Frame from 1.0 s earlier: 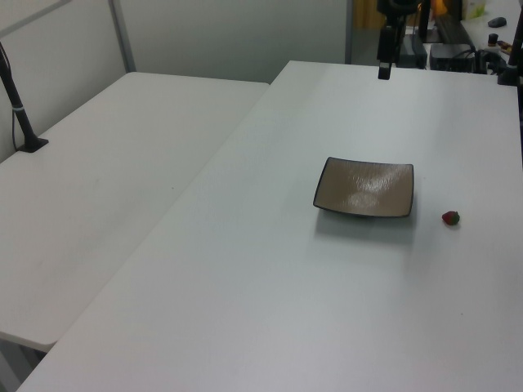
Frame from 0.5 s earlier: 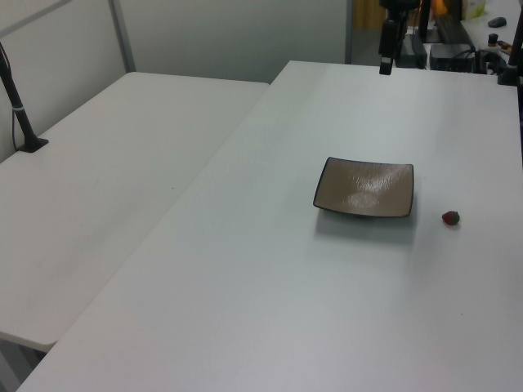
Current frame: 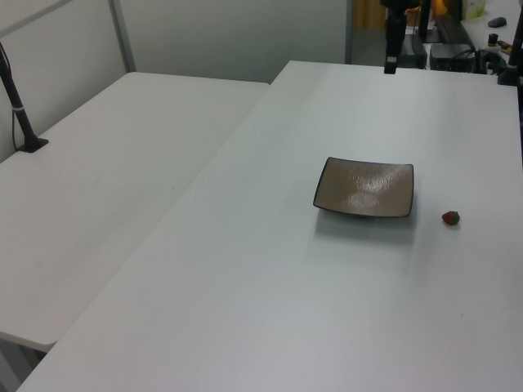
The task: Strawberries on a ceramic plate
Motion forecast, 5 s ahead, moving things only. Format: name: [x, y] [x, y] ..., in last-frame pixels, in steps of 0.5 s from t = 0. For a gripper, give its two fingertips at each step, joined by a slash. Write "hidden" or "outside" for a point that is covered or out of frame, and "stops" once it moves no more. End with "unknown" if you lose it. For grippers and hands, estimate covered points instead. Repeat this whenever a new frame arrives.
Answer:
gripper: [391, 58]/[390, 73] [397, 61]/[416, 73] [417, 62]/[450, 66] [448, 79]/[484, 81] [464, 104]/[501, 108] [460, 125]/[492, 134] [452, 152]/[471, 168] [449, 186]/[461, 206] [450, 203]/[462, 223] [452, 211]/[462, 227] [455, 217]/[460, 225]

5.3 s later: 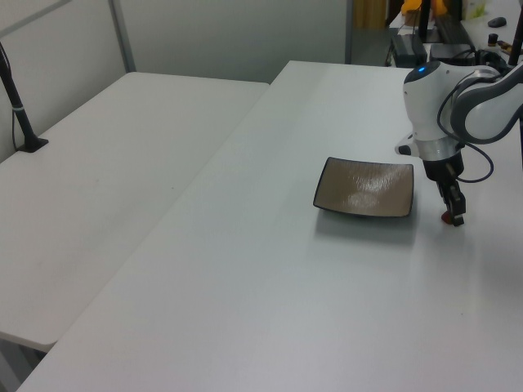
red strawberry: [450, 217] [444, 187] [423, 136] [391, 115] [366, 133] [359, 166] [359, 188] [358, 193] stops
gripper: [455, 218]/[459, 225] [452, 192]/[457, 198] [429, 133]/[433, 138] [396, 115]/[398, 121] [369, 135]/[371, 140] [364, 168]/[366, 174] [365, 187]/[367, 195] [358, 171]/[363, 190] [373, 100]/[371, 118] [397, 59]/[387, 74] [400, 51]/[391, 65]

